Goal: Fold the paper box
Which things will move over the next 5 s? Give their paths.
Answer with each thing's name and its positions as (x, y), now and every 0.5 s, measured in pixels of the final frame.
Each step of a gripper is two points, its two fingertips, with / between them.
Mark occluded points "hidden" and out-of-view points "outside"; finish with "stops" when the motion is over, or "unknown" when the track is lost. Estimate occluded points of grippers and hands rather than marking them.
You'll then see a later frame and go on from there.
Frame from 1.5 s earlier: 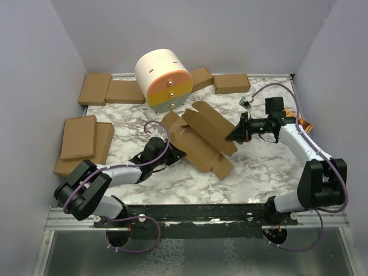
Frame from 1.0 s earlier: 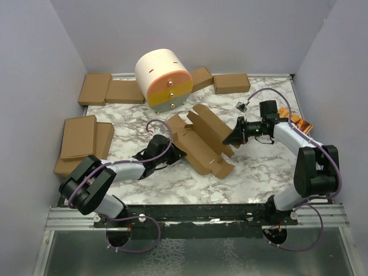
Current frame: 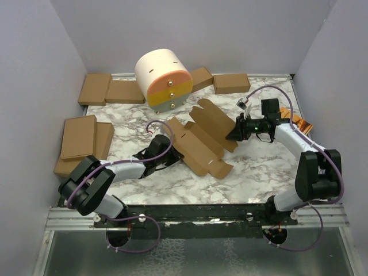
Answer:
brown cardboard box: (203, 139) (202, 140) (201, 141) (200, 143) (198, 145) (198, 145) (201, 144) (200, 139) (199, 137) (200, 136) (202, 135)
robot's left gripper: (183, 156)/(183, 156) (183, 156)/(183, 156) (182, 156)/(182, 156) (181, 157)/(181, 157) (179, 156)/(182, 155) (178, 156)/(181, 155) (167, 149)/(181, 146) (131, 131)/(145, 127) (149, 127)/(159, 128) (152, 134)/(163, 135) (166, 136)/(166, 136)
robot's right gripper: (226, 137)/(228, 136) (225, 136)/(226, 135) (223, 137)/(223, 136) (217, 143)/(217, 143) (215, 144)/(215, 144) (214, 145)/(215, 145) (220, 141)/(221, 141) (225, 131)/(225, 131) (225, 131)/(225, 130) (225, 126)/(225, 125) (226, 125)/(227, 124)

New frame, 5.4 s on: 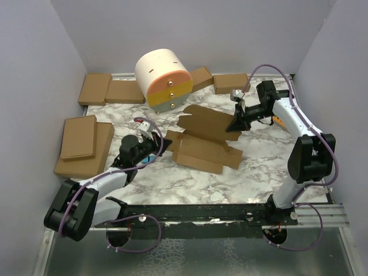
brown cardboard box: (205, 139) (205, 146) (204, 152) (204, 147) (204, 138) (206, 143) (206, 135) (209, 133) (210, 133) (208, 120) (207, 118)
robot's left gripper: (171, 140)/(171, 140) (169, 144)/(169, 144) (169, 150)/(169, 150) (169, 149)/(169, 149) (173, 137)/(173, 137) (174, 138)/(174, 138) (173, 138)/(174, 138) (161, 130)/(170, 135) (160, 127)/(169, 133) (168, 126)/(174, 130) (154, 123)/(166, 129)
robot's right gripper: (226, 131)/(226, 130) (226, 139)/(225, 138) (223, 147)/(223, 146) (220, 147)/(220, 146) (221, 130)/(221, 129) (223, 132)/(223, 131) (223, 129)/(223, 128) (226, 116)/(225, 115) (227, 124)/(227, 123) (227, 109)/(227, 108) (225, 105)/(225, 104)

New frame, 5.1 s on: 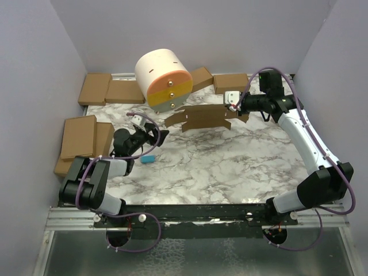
brown cardboard box: (206, 117) (206, 120) (207, 122) (204, 131) (204, 132) (206, 128) stops
robot's left gripper: (157, 124)/(169, 130) (170, 118)/(171, 119) (173, 124)/(173, 124) (173, 128)/(173, 128) (172, 132)/(172, 132) (172, 132)/(172, 132) (172, 132)/(172, 132) (172, 132)/(172, 132) (171, 131)/(174, 134) (159, 123)/(166, 128) (155, 120)/(157, 120)
robot's right gripper: (225, 106)/(225, 105) (224, 108)/(224, 107) (225, 113)/(225, 112) (225, 127)/(225, 126) (223, 132)/(223, 131) (223, 126)/(223, 125) stops

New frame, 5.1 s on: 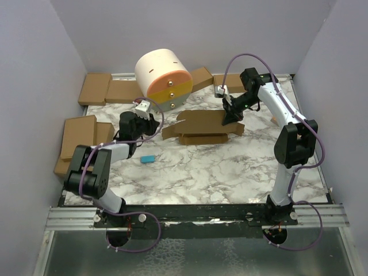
robot's left gripper: (157, 122)/(159, 122) (171, 130)/(173, 131) (175, 134)/(178, 136) (176, 139)/(179, 142) (180, 140)/(184, 144) (179, 136)/(185, 140) (177, 130)/(184, 135) (179, 128)/(187, 133) (181, 126)/(189, 132) (183, 126)/(188, 129) (186, 127)/(187, 127)

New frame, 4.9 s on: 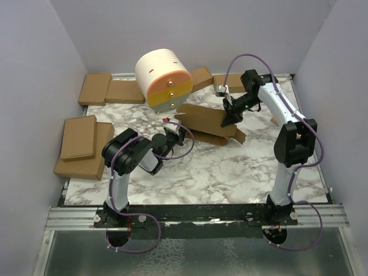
brown cardboard box: (209, 125) (209, 125) (208, 124) (208, 125) (207, 129) (206, 132) (204, 134) stops
robot's left gripper: (186, 127)/(187, 127) (186, 127)/(189, 128) (187, 127)/(187, 127) (187, 129)/(187, 129) (183, 135)/(183, 135) (180, 136)/(181, 136) (178, 139)/(179, 139) (176, 137)/(179, 138) (173, 136)/(179, 138) (172, 139)/(178, 141) (174, 141)/(177, 142)
robot's right gripper: (221, 126)/(221, 126) (222, 127)/(221, 126) (220, 127)/(220, 126) (218, 118)/(218, 118) (217, 121)/(217, 121) (216, 127)/(216, 127) stops

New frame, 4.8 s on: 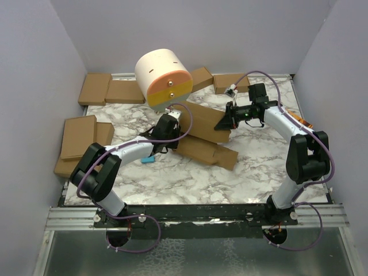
brown cardboard box: (204, 135) (204, 134) (204, 133) (204, 134) (204, 134) (204, 136) (207, 124) (212, 146) (209, 148) stops
robot's left gripper: (173, 141)/(177, 142) (176, 141)/(176, 141) (174, 140)/(177, 141) (169, 137)/(177, 139) (170, 142)/(178, 145) (165, 139)/(177, 143) (153, 133)/(166, 137) (157, 130)/(161, 131) (177, 114)/(180, 115) (187, 127)/(189, 128) (185, 140)/(186, 140)
robot's right gripper: (215, 128)/(215, 127) (215, 127)/(215, 127) (215, 127)/(215, 127) (215, 127)/(215, 127) (215, 128)/(216, 127) (216, 129)/(216, 129) (222, 117)/(222, 116) (225, 140)/(225, 138) (225, 142)/(225, 141) (226, 151)/(225, 149) (226, 152)/(226, 150)

